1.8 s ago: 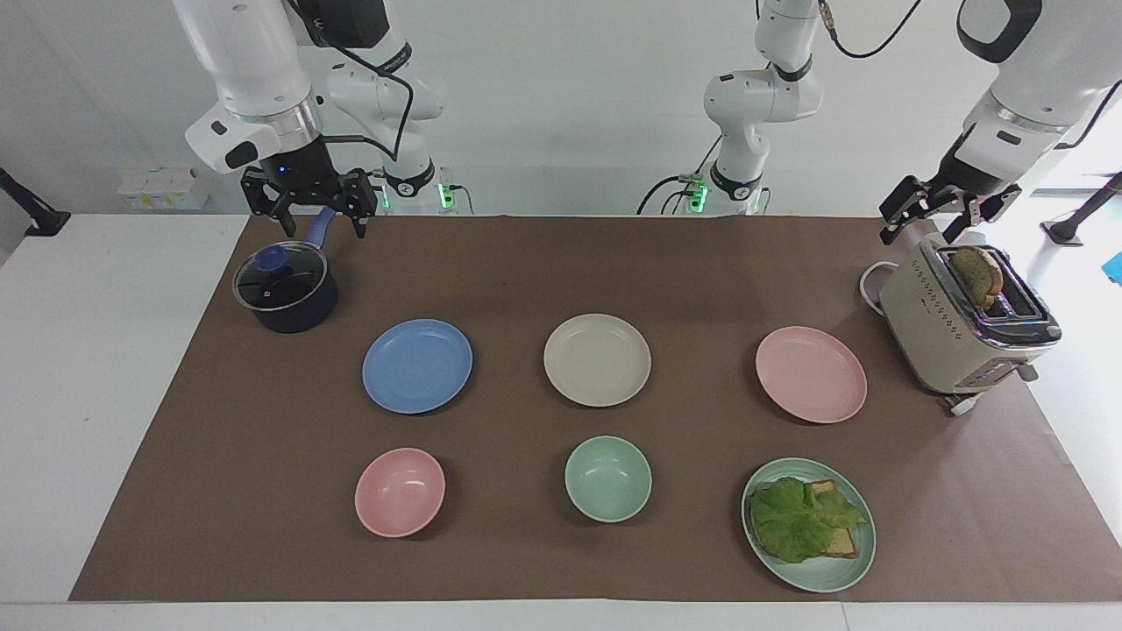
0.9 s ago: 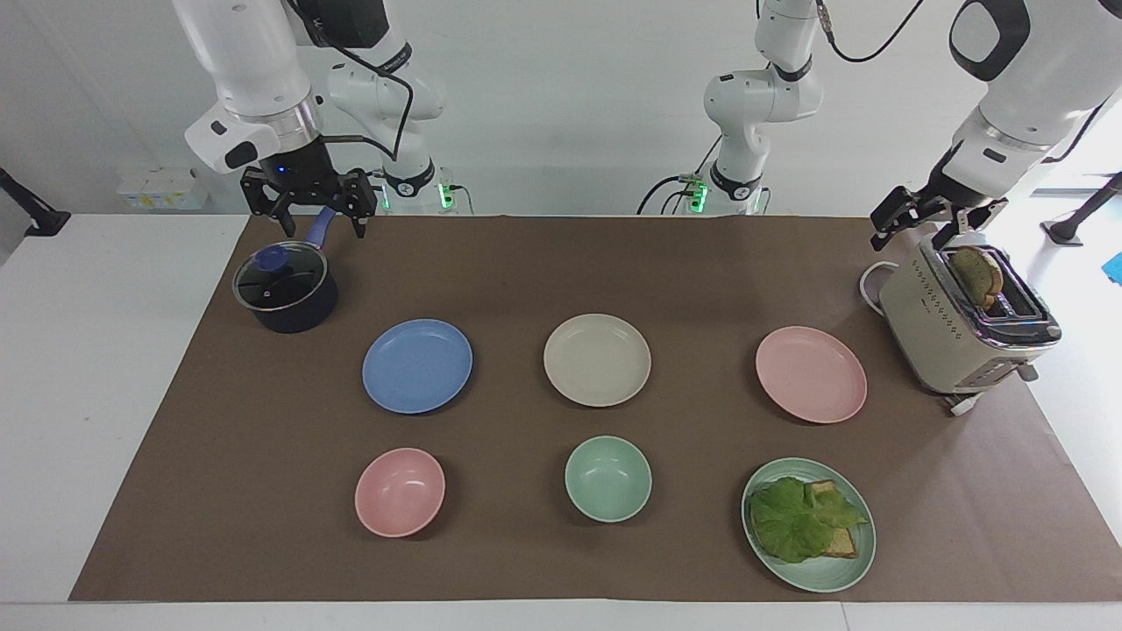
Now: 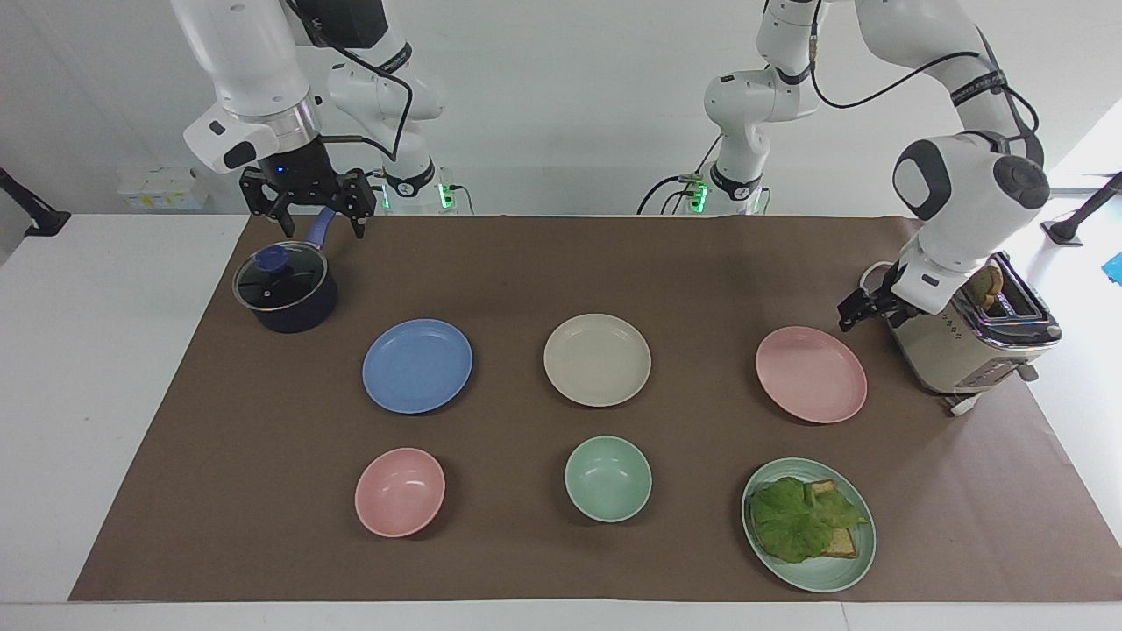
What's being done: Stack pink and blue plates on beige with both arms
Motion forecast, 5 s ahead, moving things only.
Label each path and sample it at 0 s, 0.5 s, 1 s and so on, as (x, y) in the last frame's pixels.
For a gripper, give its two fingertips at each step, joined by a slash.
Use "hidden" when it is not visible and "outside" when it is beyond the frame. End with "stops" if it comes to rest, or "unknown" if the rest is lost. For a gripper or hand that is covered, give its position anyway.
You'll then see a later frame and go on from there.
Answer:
pink plate: (812, 373) (812, 373) (812, 373) (804, 377) (773, 360) (699, 345) (633, 341) (605, 351) stops
robot's left gripper: (847, 328)/(894, 323) (834, 356)/(876, 349) (825, 365)/(855, 356) (846, 361)/(848, 360) (840, 340)/(843, 339) (744, 326)/(746, 325) (672, 326)/(674, 325) (652, 328)/(677, 326) (682, 336)/(725, 329) (826, 334)/(876, 329) (860, 302)/(918, 298)
robot's right gripper: (293, 232)/(358, 233) (293, 232)/(358, 233) (293, 232)/(358, 233) (293, 232)/(358, 233) (293, 232)/(358, 233) (292, 232)/(357, 234) (288, 233)/(353, 235) (291, 267)/(355, 267) (320, 343)/(376, 340) (339, 367)/(389, 363) (340, 375)/(380, 370)

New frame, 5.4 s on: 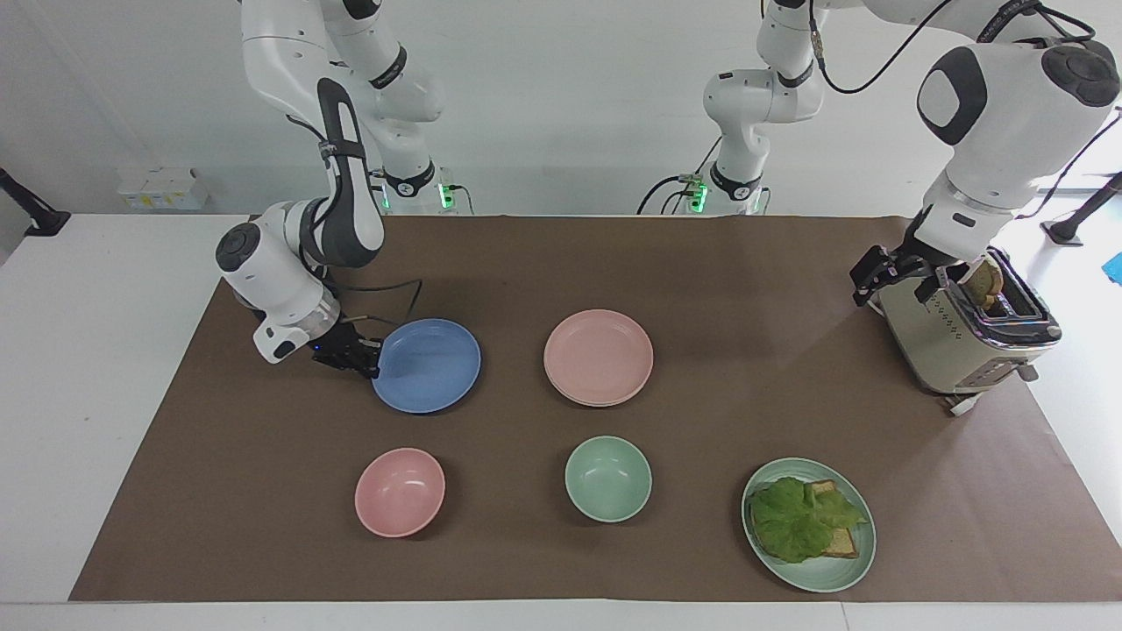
blue plate: (426, 365) (436, 374) (483, 343) (556, 331) (581, 336) (596, 346) (599, 349) stops
robot's right gripper: (368, 376)/(377, 375) (378, 373)/(380, 373) (425, 346)/(427, 346) (502, 333)/(504, 332) (527, 338)/(529, 338) (543, 347)/(545, 346) (543, 349)/(545, 349) (541, 354)/(548, 353) (528, 357)/(560, 352) (431, 323)/(483, 322) (327, 239)/(387, 242)

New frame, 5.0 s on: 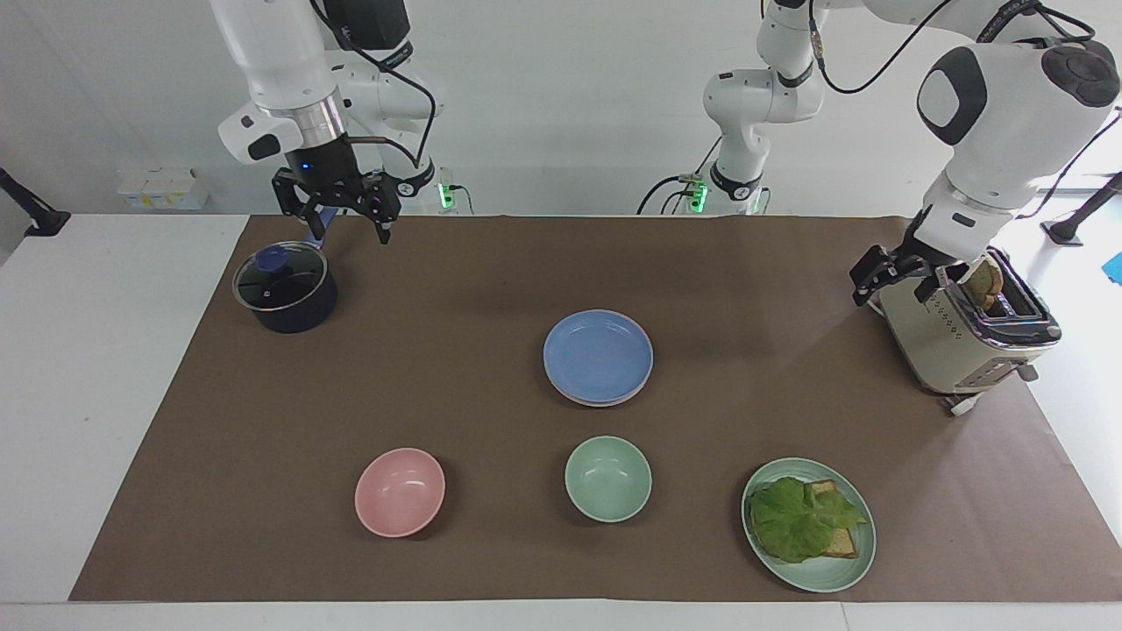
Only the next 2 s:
robot's right gripper: (326, 238)/(386, 241) (287, 211)/(354, 216) (286, 215)/(353, 220) (275, 217)/(341, 221) (273, 215)/(338, 219)

